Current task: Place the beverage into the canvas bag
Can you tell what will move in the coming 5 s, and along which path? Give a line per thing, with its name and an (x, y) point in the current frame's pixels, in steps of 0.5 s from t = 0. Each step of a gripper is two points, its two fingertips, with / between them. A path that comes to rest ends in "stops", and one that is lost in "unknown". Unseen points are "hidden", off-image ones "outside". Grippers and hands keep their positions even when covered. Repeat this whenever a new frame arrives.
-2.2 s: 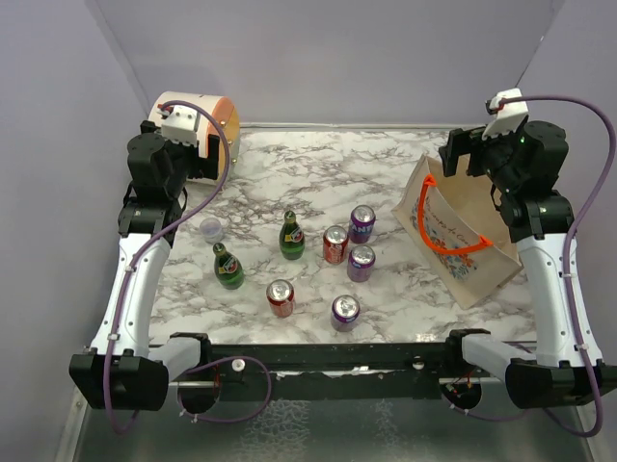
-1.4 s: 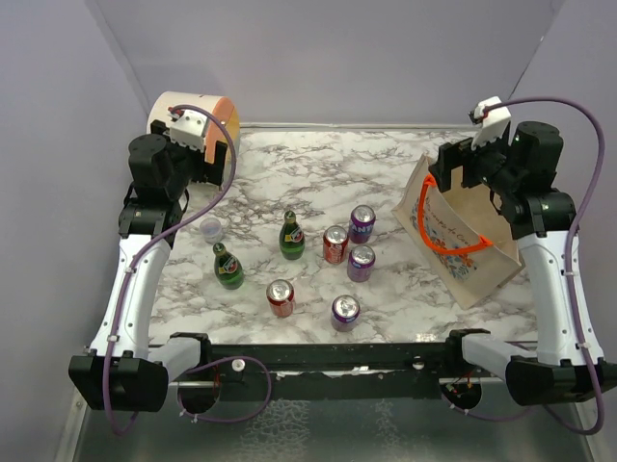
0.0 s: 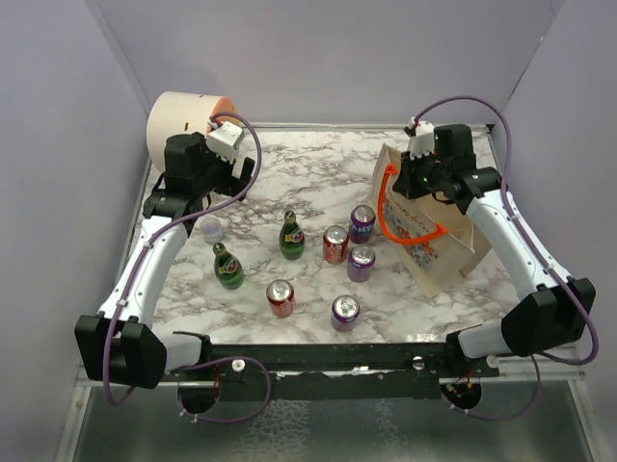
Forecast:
canvas bag with orange handles: (431, 221) (423, 210) (423, 208) stops
red cola can: (335, 244) (335, 244) (335, 244) (335, 244) (335, 244) (331, 231) (327, 217) (366, 141) (415, 156) hidden (427, 185)
robot's left gripper: (218, 160)/(251, 177) (228, 164)/(259, 183) (228, 165)/(259, 184) (221, 164)/(254, 180) (216, 163)/(249, 178) (213, 161)/(246, 176) (216, 148)/(249, 164) (245, 132)/(275, 152) (334, 139)/(352, 173) (429, 183)/(432, 222) (448, 215)/(445, 247)
robot's right gripper: (395, 187)/(396, 187) (377, 171)/(385, 170) (359, 176)/(385, 154) (336, 228)/(346, 197) (331, 246)/(335, 216) (331, 253)/(334, 231) (326, 234)/(331, 214) (365, 142)/(382, 122) (416, 151)/(438, 140) (423, 161)/(444, 154) (417, 172)/(436, 166)

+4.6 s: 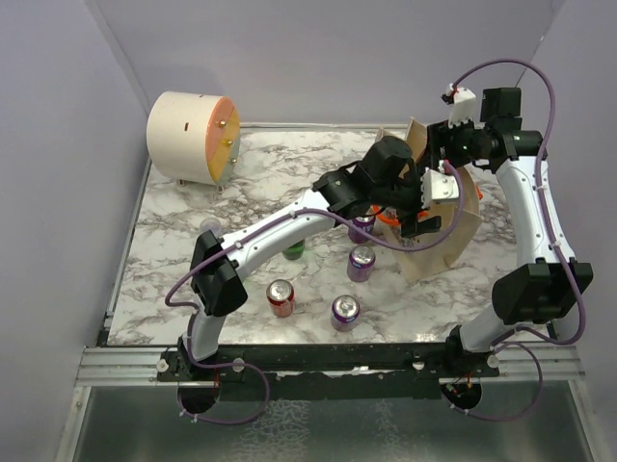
canvas bag with orange handles: (425, 204) (425, 204) (424, 204) (427, 214) (427, 218) stops
red cola can: hidden (427, 185) (424, 191) (435, 198) hidden (421, 188) (416, 189) (410, 196) hidden hidden (414, 196)
robot's left gripper: (437, 191)/(438, 229) (449, 221)/(446, 249) (438, 243)/(438, 247) (430, 252)/(430, 253) (429, 234)/(422, 260) (386, 167)/(395, 200) (369, 149)/(392, 165) (374, 153)/(388, 159) (380, 161)/(382, 163) (379, 165)/(380, 166) (375, 174)/(376, 175)
robot's right gripper: (421, 162)/(442, 155) (416, 173)/(436, 166) (419, 185)/(437, 175) (435, 196)/(457, 186) (426, 197)/(446, 187) (420, 183)/(441, 175) (411, 184)/(430, 174) (408, 194)/(426, 181) (398, 208)/(415, 195) (401, 200)/(420, 188) (406, 195)/(425, 184)

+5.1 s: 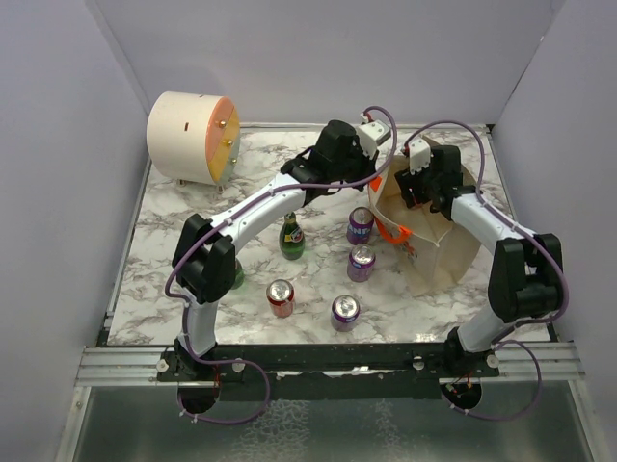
robot's left gripper: (375, 174)/(376, 175) (379, 170)/(380, 172) (380, 168)/(382, 170) (381, 167)/(383, 169) (385, 164)/(388, 166) (386, 159)/(394, 165) (379, 151)/(400, 168) (340, 133)/(368, 159) (279, 124)/(311, 142) (283, 125)/(314, 144) (285, 125)/(315, 145)
robot's right gripper: (406, 193)/(426, 183) (402, 195)/(421, 186) (402, 193)/(422, 183) (400, 192)/(425, 180) (401, 190)/(427, 176) (407, 184)/(431, 170) (411, 176)/(437, 160) (394, 178)/(415, 155) (356, 238)/(363, 206) (361, 266)/(366, 234) (360, 272)/(365, 242)

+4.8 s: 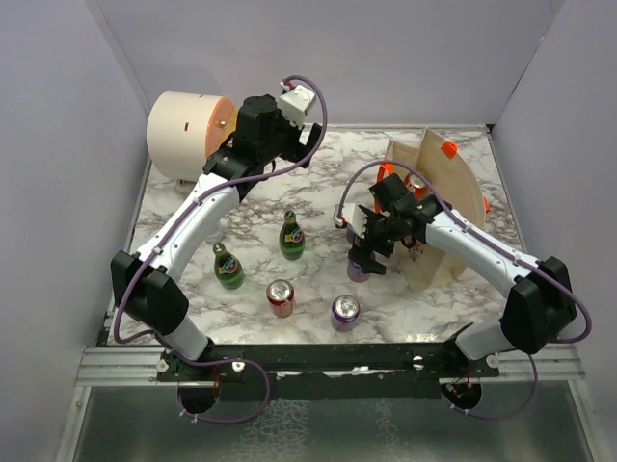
purple soda can: (359, 264) (359, 262) (357, 255) (354, 228) (368, 194) (406, 177) (431, 175) (436, 193) (435, 203) (429, 205) (421, 206)
robot's left gripper: (284, 125)/(315, 144) (287, 128)/(317, 148) (289, 128)/(318, 149) (291, 123)/(321, 144) (288, 121)/(318, 140) (332, 139)/(357, 162) (381, 182)/(404, 201) (385, 192)/(409, 204) (392, 194)/(410, 204) (393, 203)/(405, 212) (395, 205)/(404, 212)
robot's right gripper: (362, 271)/(367, 240) (356, 269)/(362, 243) (357, 267)/(362, 246) (350, 230)/(357, 206) (369, 190)/(382, 165) (414, 164)/(436, 147) (427, 172)/(450, 158) (431, 191)/(454, 178) (432, 201)/(455, 188) (425, 199)/(447, 186) (414, 209)/(432, 196)

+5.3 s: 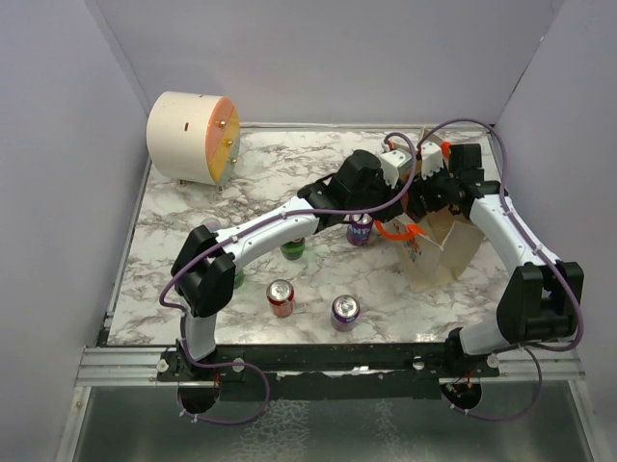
robot's right gripper: (410, 206)/(428, 194) (405, 207)/(424, 198) (402, 205)/(421, 198) (399, 205)/(418, 199) (397, 203)/(416, 198) (396, 206)/(416, 201) stops

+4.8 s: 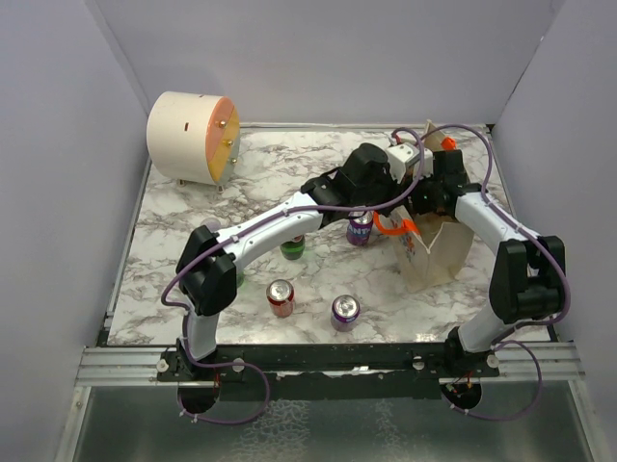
robot's left gripper: (402, 200)/(403, 201) (397, 203)/(398, 204) (396, 204)/(397, 205) (397, 205)/(398, 206) (398, 206)/(398, 207) (398, 206)/(399, 207) (397, 207)/(398, 208) (396, 205)/(400, 208) (392, 189)/(410, 208) (328, 142)/(357, 163) (228, 129)/(265, 134)
robot's right gripper: (397, 211)/(416, 204) (397, 211)/(416, 205) (394, 211)/(413, 205) (392, 211)/(411, 204) (392, 213)/(409, 205) (389, 214)/(412, 203) (395, 204)/(420, 193) (406, 187)/(432, 175) (409, 169)/(437, 153) (371, 165)/(392, 138) (336, 196)/(348, 165)

